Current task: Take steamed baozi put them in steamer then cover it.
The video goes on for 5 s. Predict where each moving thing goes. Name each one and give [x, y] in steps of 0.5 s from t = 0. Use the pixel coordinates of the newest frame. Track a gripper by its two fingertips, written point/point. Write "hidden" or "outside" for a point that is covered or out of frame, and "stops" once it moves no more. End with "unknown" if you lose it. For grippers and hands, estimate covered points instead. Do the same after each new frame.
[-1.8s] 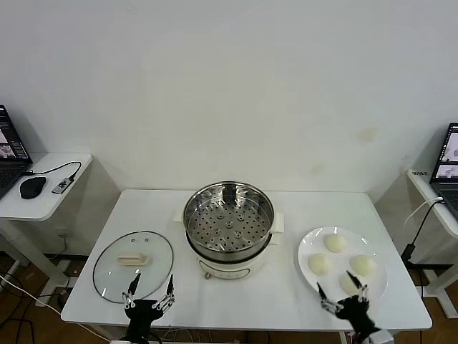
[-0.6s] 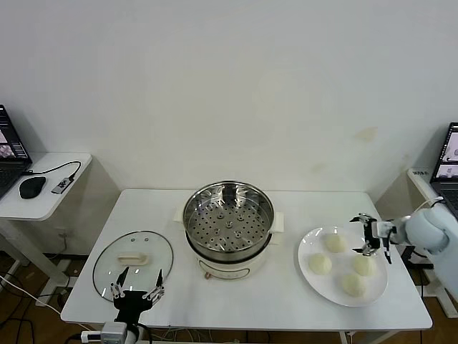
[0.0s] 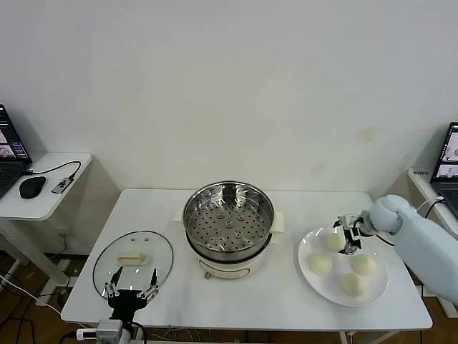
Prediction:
white baozi: [335, 242] [335, 242] [334, 240] [339, 231] [298, 216] [257, 201] [230, 196] [228, 203] stops
robot's left gripper: [123, 269]/[156, 271] [123, 268]/[156, 270] [123, 267]/[156, 270] [125, 268]/[158, 271] [126, 266]/[159, 268] [124, 262]/[157, 264] [123, 262]/[156, 264] [125, 262]/[158, 263] [124, 259]/[158, 261] [127, 254]/[161, 257] [128, 255]/[161, 258]
robot's right gripper: [336, 231]/[340, 254] [335, 232]/[339, 255] [336, 237]/[339, 253] [338, 221]/[342, 238] [291, 180]/[298, 197] [237, 181]/[250, 196] [224, 197]/[240, 206] [220, 200]/[239, 207] [222, 182]/[244, 197] [286, 178]/[299, 203] [324, 220]/[334, 247]

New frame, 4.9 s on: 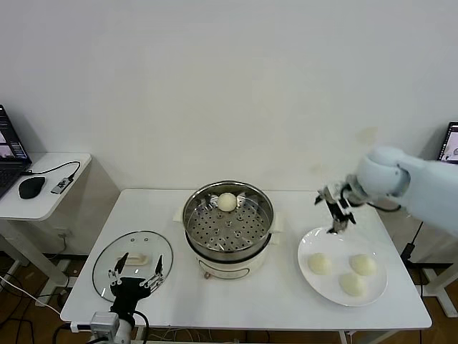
white baozi: [320, 264] [320, 264] [320, 264] [320, 263] [324, 253] [305, 222] [266, 192] [222, 208] [209, 218] stops
robot's right gripper: [321, 212]/[331, 239] [330, 241]/[339, 268] [327, 252]/[335, 277] [320, 253]/[326, 275] [325, 251]/[330, 268] [318, 203]/[322, 221] [258, 186]/[261, 204] [223, 204]/[225, 222] [212, 212]/[213, 230] [214, 201]/[217, 226] [272, 190]/[281, 216]

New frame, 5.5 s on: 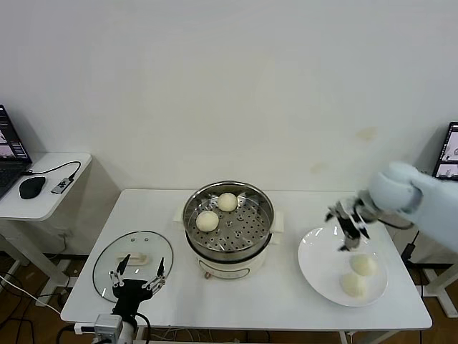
white baozi: [353, 284] [353, 284] [353, 284] [353, 283] [346, 262] [323, 224] [266, 203] [236, 217] [231, 233] [231, 237] [231, 239]
robot's left gripper: [130, 256]/[163, 260] [131, 258]/[164, 261] [130, 258]/[163, 262] [129, 257]/[162, 261] [128, 257]/[162, 260] [127, 254]/[161, 257] [122, 253]/[156, 256] [119, 253]/[154, 255] stops
robot's right gripper: [334, 229]/[344, 257] [355, 264]/[367, 293] [353, 272]/[364, 300] [352, 276]/[361, 298] [348, 265]/[353, 283] [323, 205]/[328, 222] [260, 191]/[268, 208] [229, 216]/[243, 228] [225, 233]/[243, 241] [223, 237]/[248, 245] [236, 202]/[260, 217]

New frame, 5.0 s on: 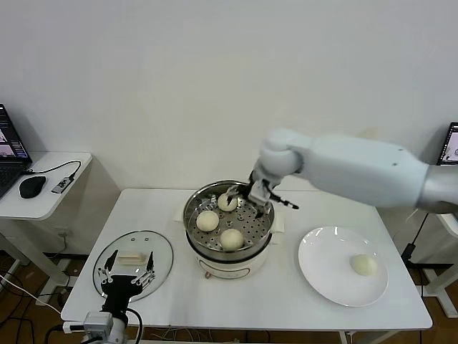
white baozi: [364, 265] [364, 265] [364, 265] [364, 265] [363, 264] [361, 256] [351, 236] [309, 191] [266, 197] [245, 210] [248, 217]
robot's right gripper: [236, 202]/[260, 217] [307, 191]/[319, 217] [355, 234]/[362, 261] [370, 253]/[377, 279] [367, 256]/[372, 280] [362, 257]/[365, 275] [355, 228]/[357, 245] [308, 183]/[309, 202] [259, 187]/[259, 206] [251, 206]/[250, 224] [254, 211]/[253, 230]

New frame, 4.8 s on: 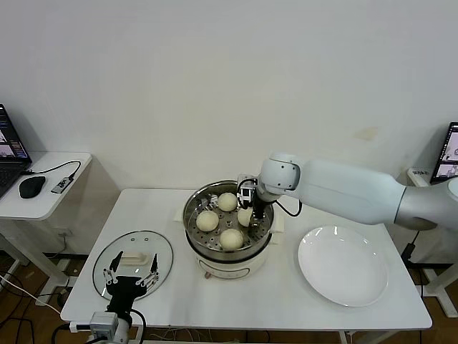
robot's left gripper: [123, 253]/[156, 256] [123, 253]/[156, 256] [120, 253]/[154, 255] [123, 255]/[156, 258] [109, 255]/[138, 266] [112, 257]/[125, 274] [123, 249]/[128, 266] [127, 238]/[131, 255] [128, 235]/[131, 251] [130, 241]/[131, 247] [126, 241]/[127, 243]
robot's right gripper: [253, 211]/[253, 228] [255, 202]/[254, 227] [257, 189]/[252, 215] [274, 176]/[256, 199] [351, 191]/[321, 202] [425, 233]/[387, 232] [450, 259]/[409, 253] [457, 269]/[416, 263] [455, 273]/[413, 267] [453, 274]/[411, 268] [446, 271]/[405, 267]

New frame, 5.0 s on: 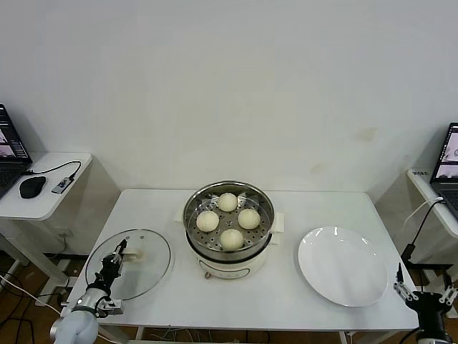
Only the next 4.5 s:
glass lid with cream handle: [128, 264] [110, 245] [146, 231] [182, 217] [214, 207] [229, 215] stops
robot's left gripper: [126, 241]/[127, 243] [102, 220]/[103, 221] [115, 194]/[117, 196] [169, 182]/[170, 184] [212, 181]/[212, 183] [226, 187]/[227, 189] [228, 188]/[228, 190] [227, 189]/[227, 191] [222, 183]/[223, 195] [216, 196]/[226, 218]
robot's right gripper: [446, 271]/[405, 267] [429, 266]/[390, 265] [410, 264]/[373, 265] [394, 265]/[359, 266] [389, 267]/[354, 269] [386, 268]/[352, 270] [385, 268]/[351, 270] [383, 269]/[349, 271] [382, 268]/[348, 271] [379, 269]/[345, 271]

